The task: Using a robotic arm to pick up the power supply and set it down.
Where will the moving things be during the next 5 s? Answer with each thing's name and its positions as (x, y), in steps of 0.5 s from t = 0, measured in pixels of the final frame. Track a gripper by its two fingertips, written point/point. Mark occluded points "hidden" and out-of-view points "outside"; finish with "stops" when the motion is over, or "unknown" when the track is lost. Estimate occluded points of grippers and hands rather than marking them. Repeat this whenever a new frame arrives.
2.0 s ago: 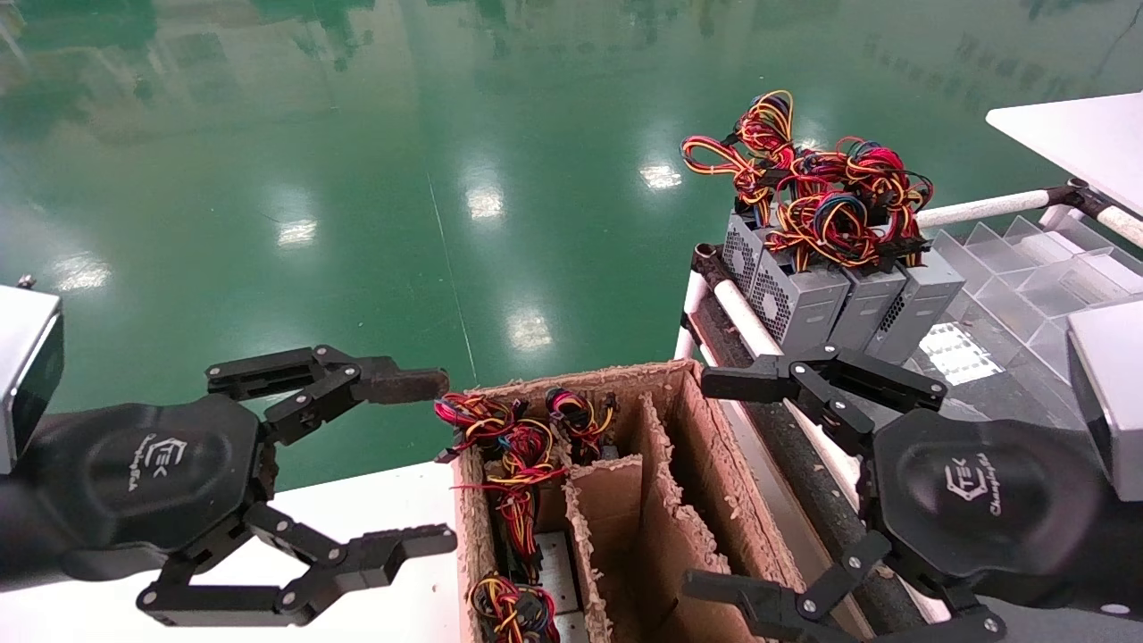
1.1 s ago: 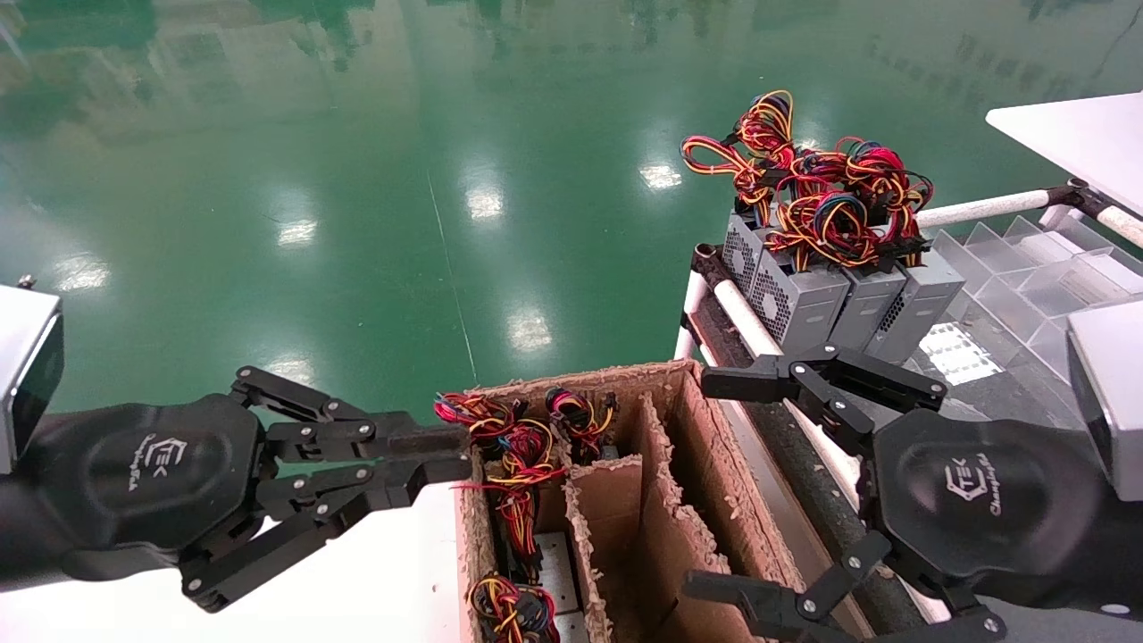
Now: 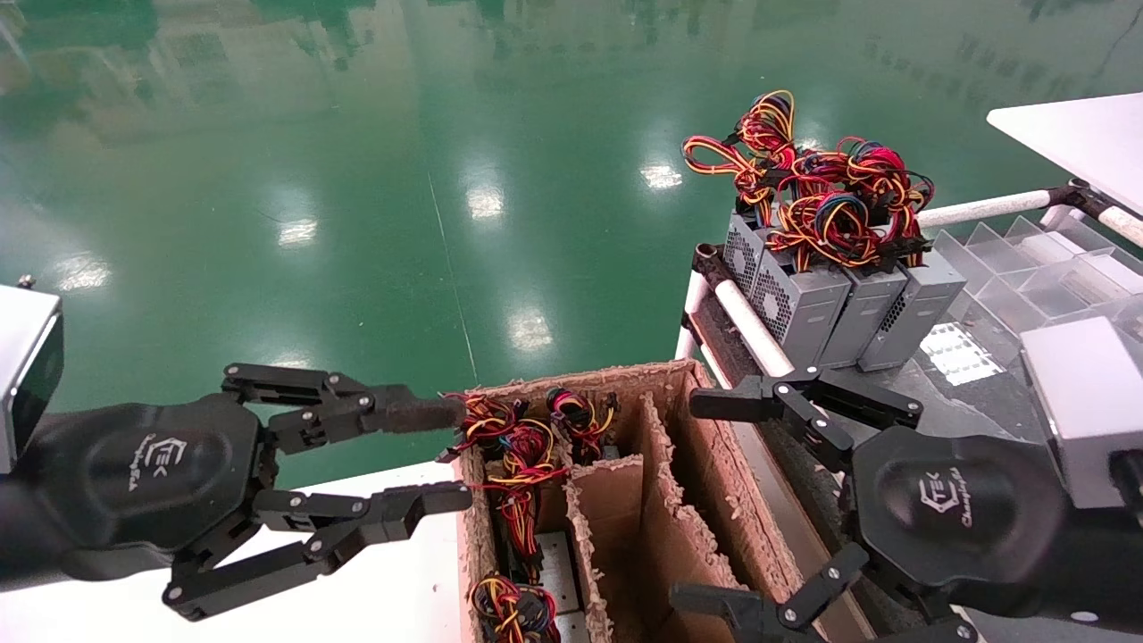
gray power supply with colored cables: (514, 611) (514, 611) (514, 611) (514, 609) (511, 601) (509, 594) (516, 585) (558, 552) (595, 472) (723, 330) (879, 325)
robot's left gripper: (471, 477)/(468, 428) (460, 521)/(453, 393) (443, 555)/(436, 372) stops
robot's right gripper: (714, 595)/(719, 443) (670, 634)/(679, 498) outside/(597, 558) outside/(545, 567) outside/(530, 573) (515, 641)/(520, 595) (523, 611)/(527, 585) (556, 506)/(562, 484) (630, 371)/(639, 350) (784, 233)/(797, 213) (968, 198)/(985, 179)

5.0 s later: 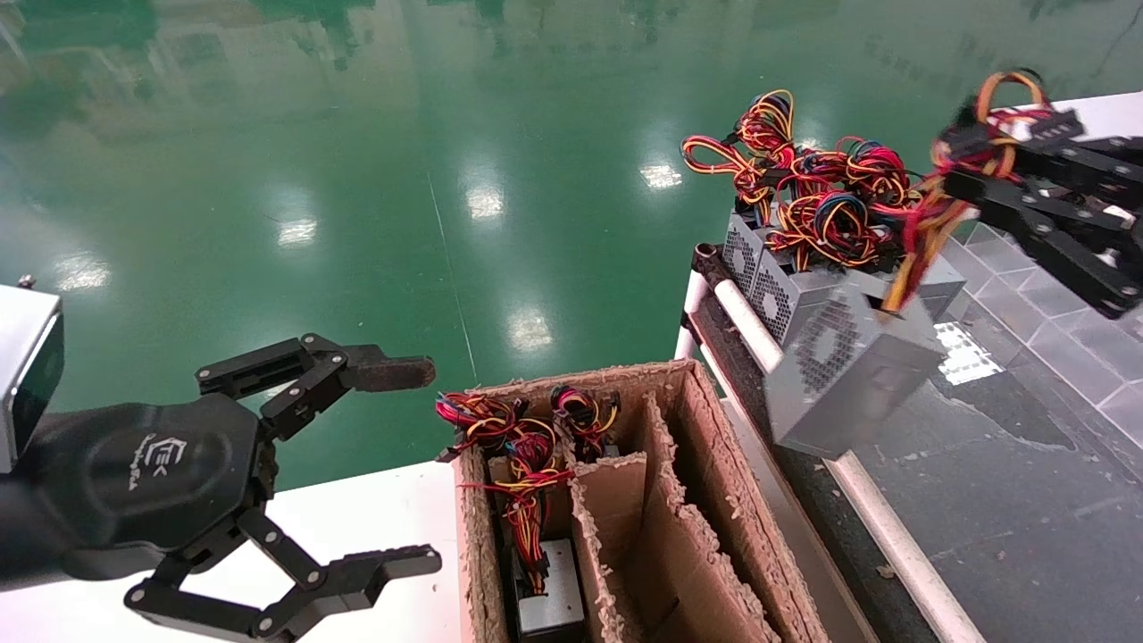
gray power supply with colored cables: (879, 325) (997, 357) (935, 365) (890, 357) (856, 338) (840, 327) (839, 334) (820, 352) stops
robot's right gripper: (968, 198)/(985, 179) (1073, 246)/(1091, 229) (1001, 287)/(1016, 272) (908, 249)/(921, 235) (862, 233)/(873, 219) (854, 241)/(865, 227) (861, 249)/(881, 223) (875, 224)/(915, 178) (849, 262)/(894, 193) (809, 326)/(844, 239) (766, 421)/(789, 311)

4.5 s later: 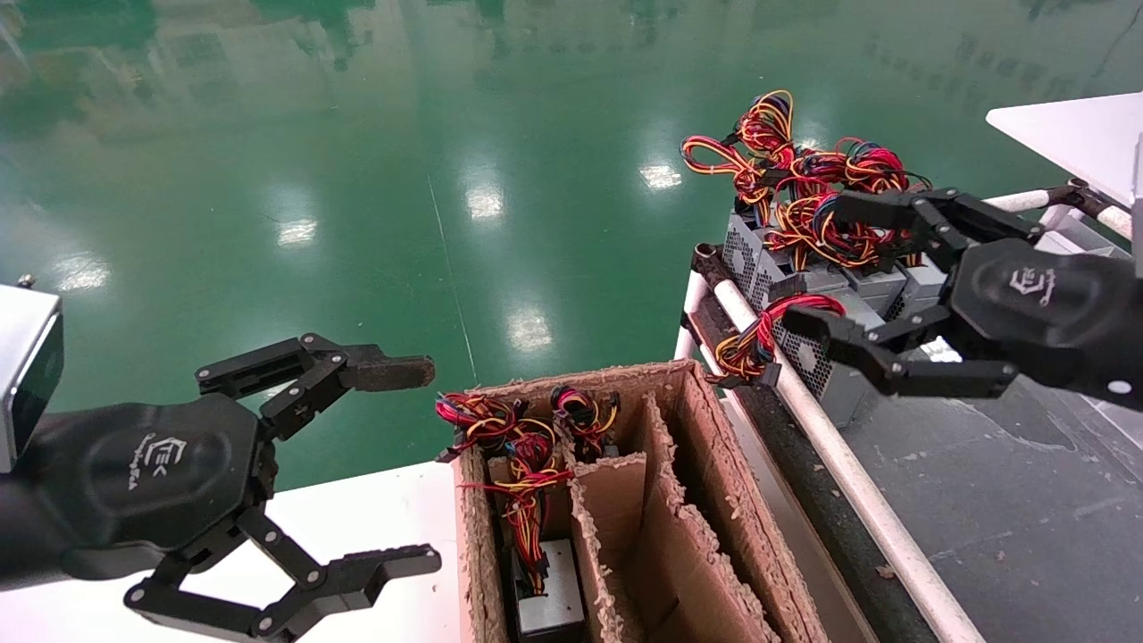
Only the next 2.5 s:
robot's right gripper: (809, 326)/(844, 239) (766, 421)/(789, 311) (729, 560)/(736, 411) (721, 614)/(722, 448) (723, 600)/(725, 439) (723, 595)/(726, 436)

